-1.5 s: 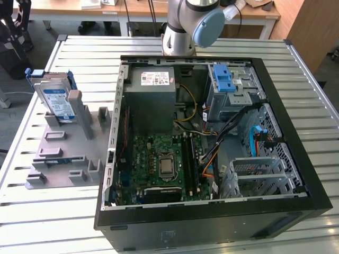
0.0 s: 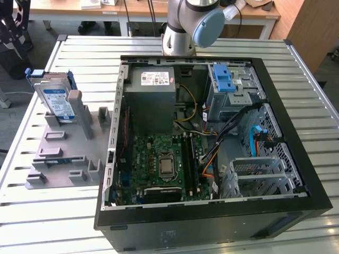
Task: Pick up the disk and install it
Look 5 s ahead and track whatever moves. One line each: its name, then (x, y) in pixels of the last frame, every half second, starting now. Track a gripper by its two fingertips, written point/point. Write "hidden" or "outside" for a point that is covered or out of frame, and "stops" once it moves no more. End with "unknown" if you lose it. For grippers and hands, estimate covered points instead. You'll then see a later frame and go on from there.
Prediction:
black two-finger gripper: (24, 59)/(30, 48) (25, 59)/(30, 48) (25, 59)/(30, 48) (25, 59)/(30, 48) (26, 60)/(30, 48) (26, 60)/(31, 47) (27, 60)/(31, 47) (27, 61)/(31, 47) (27, 63)/(33, 48) (28, 65)/(34, 49) (28, 68)/(36, 52)

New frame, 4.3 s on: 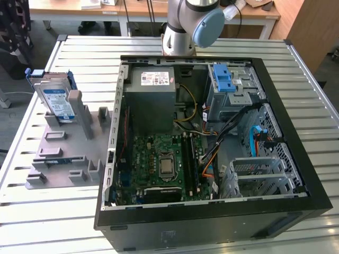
black two-finger gripper: (28, 63)/(33, 48) (28, 67)/(35, 51) (28, 70)/(37, 53) (28, 72)/(38, 55) (29, 74)/(39, 57) (29, 76)/(40, 58) (29, 78)/(40, 60) (30, 80)/(41, 62) (31, 82)/(41, 65) (31, 84)/(42, 66) (32, 85)/(42, 68)

